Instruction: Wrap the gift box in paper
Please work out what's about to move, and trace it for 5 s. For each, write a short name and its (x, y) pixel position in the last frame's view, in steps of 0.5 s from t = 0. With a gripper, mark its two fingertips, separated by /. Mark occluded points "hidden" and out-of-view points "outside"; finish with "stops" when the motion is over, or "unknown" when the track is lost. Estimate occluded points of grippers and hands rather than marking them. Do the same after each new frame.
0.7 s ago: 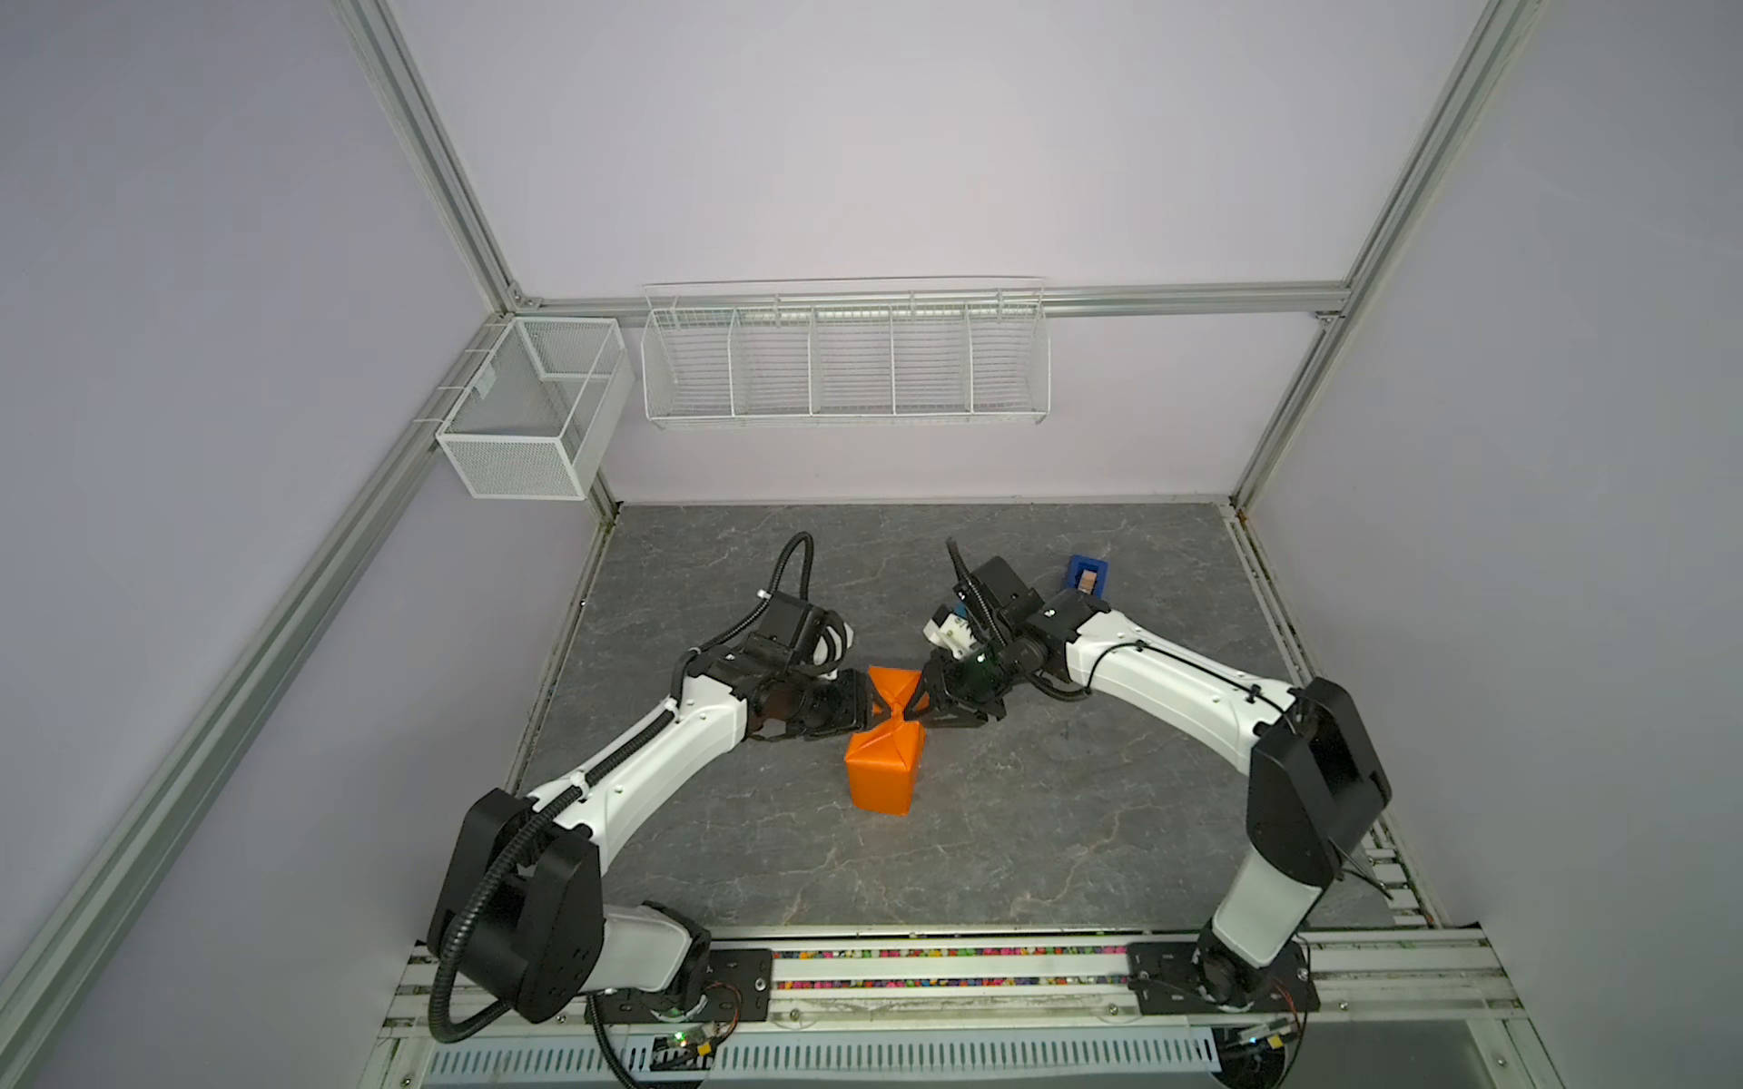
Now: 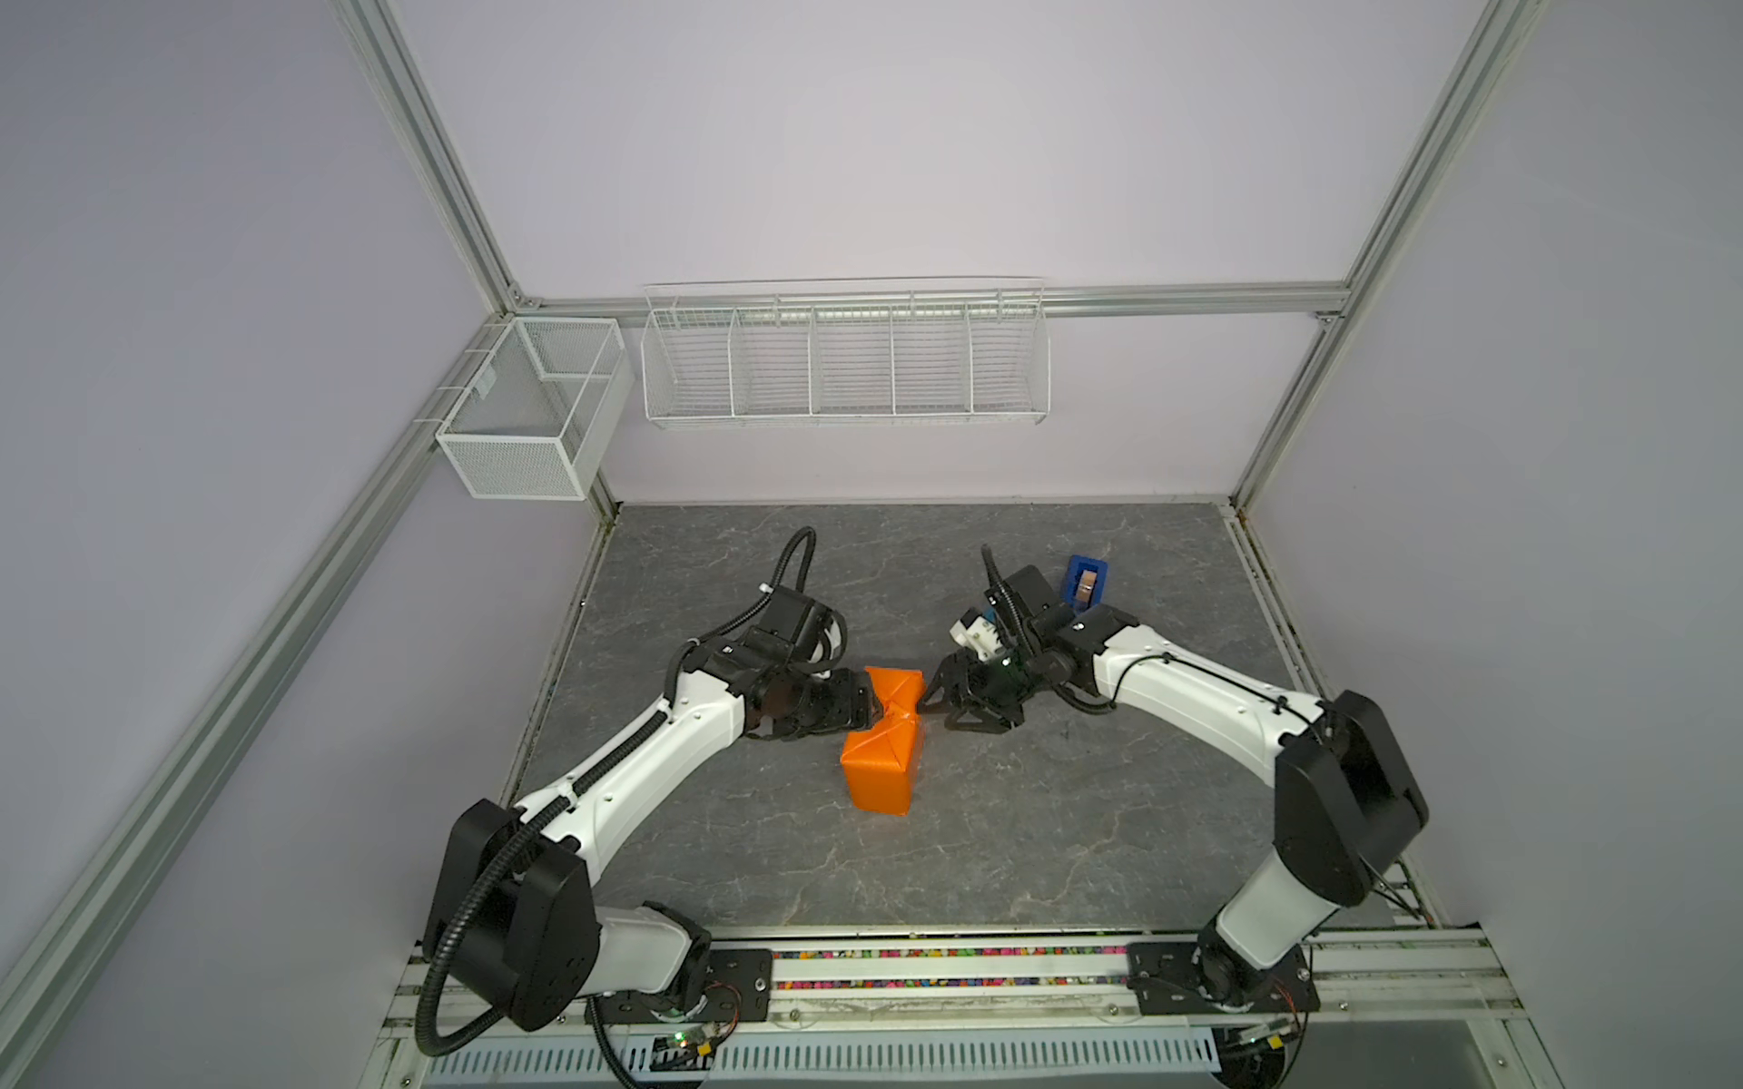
orange wrapped gift box: (882, 741) (884, 741) (885, 741) (880, 721) (881, 676) (929, 681) (915, 684) (901, 687) stops
robot's left gripper: (829, 721)/(880, 712) (848, 705)/(921, 708) (857, 724)/(917, 730) (852, 703)/(905, 706) (848, 653)/(898, 647) (906, 679)/(942, 663) (845, 687)/(902, 669) (748, 647)/(813, 633) (666, 671)/(737, 662) (643, 651)/(710, 636) (666, 642)/(732, 634)
robot's right gripper: (917, 709)/(946, 724) (973, 691)/(1008, 711) (988, 694)/(1022, 715) (992, 693)/(1027, 714) (1003, 690)/(1037, 712) (1027, 678)/(1061, 702) (1061, 668)/(1103, 696) (1143, 653)/(1201, 673) (1144, 659)/(1206, 666) (1142, 642)/(1203, 646) (1132, 651)/(1191, 652)

